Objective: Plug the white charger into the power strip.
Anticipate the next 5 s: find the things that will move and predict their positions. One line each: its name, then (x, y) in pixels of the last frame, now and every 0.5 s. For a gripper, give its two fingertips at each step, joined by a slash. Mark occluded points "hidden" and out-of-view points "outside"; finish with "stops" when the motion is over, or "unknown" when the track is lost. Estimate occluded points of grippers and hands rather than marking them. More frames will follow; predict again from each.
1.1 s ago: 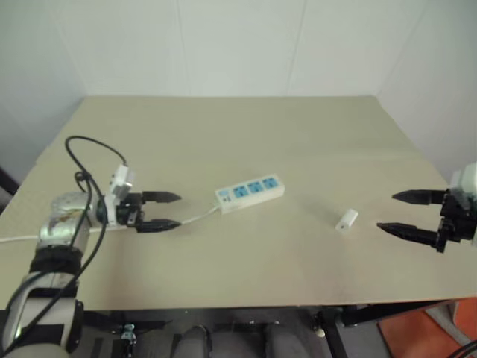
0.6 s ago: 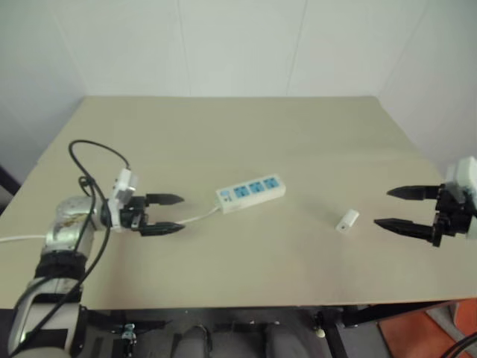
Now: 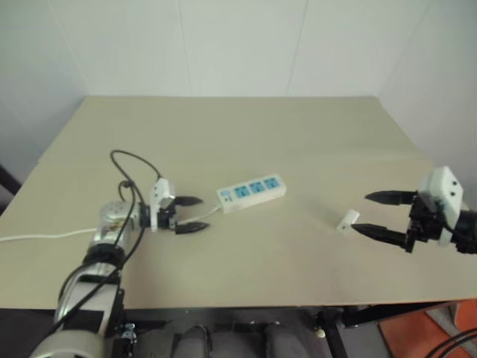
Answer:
white power strip with blue sockets: (251, 194) (251, 194) (249, 205) (247, 222) (247, 222) (247, 222) (247, 223) (251, 226) (252, 227) stops
white charger: (347, 221) (347, 221) (347, 221) (347, 221) (347, 221) (347, 221) (347, 221) (347, 221) (347, 221) (347, 221) (326, 202)
left gripper: (203, 201)/(210, 225) (209, 207)/(213, 222) (205, 224)/(208, 228) (202, 227)/(206, 241) (211, 210)/(218, 236) (219, 214)/(226, 240) (221, 214)/(228, 237) (223, 217)/(230, 240) stops
right gripper: (364, 197)/(350, 225) (328, 202)/(313, 230) (313, 208)/(299, 236) (310, 211)/(296, 238) (314, 210)/(298, 237) (320, 208)/(303, 236) (327, 204)/(315, 233) (340, 200)/(356, 230) (327, 226)/(353, 238) (326, 225)/(353, 236) (310, 199)/(325, 212)

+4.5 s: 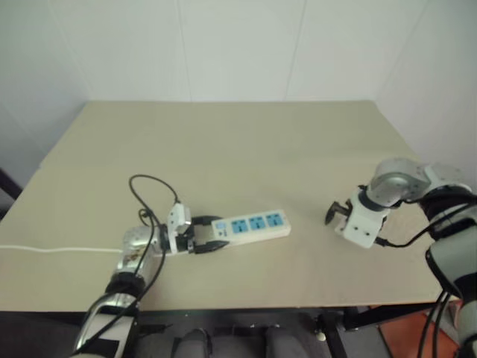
white power strip with blue sockets: (252, 227) (254, 229) (257, 231) (258, 234) (257, 237) stops
white charger: (347, 221) (326, 202) (306, 183) (273, 198) (251, 213) (246, 219) (247, 222) stops
left gripper: (224, 218)/(230, 242) (226, 218)/(231, 243) (229, 218)/(233, 244) (229, 219)/(233, 246) (229, 221)/(232, 247) (231, 222)/(233, 248) (231, 222)/(232, 248) (230, 222)/(231, 248) (229, 222)/(230, 248) (232, 222)/(231, 250) (208, 213)/(206, 245)
right gripper: (326, 225)/(353, 236) (310, 199)/(325, 212) (295, 174)/(297, 187) (266, 182)/(261, 194) (244, 198)/(241, 209) (238, 206)/(235, 218) (239, 209)/(237, 221) (240, 211)/(237, 222) (237, 212)/(235, 223) (239, 213)/(236, 240) (295, 202)/(292, 236)

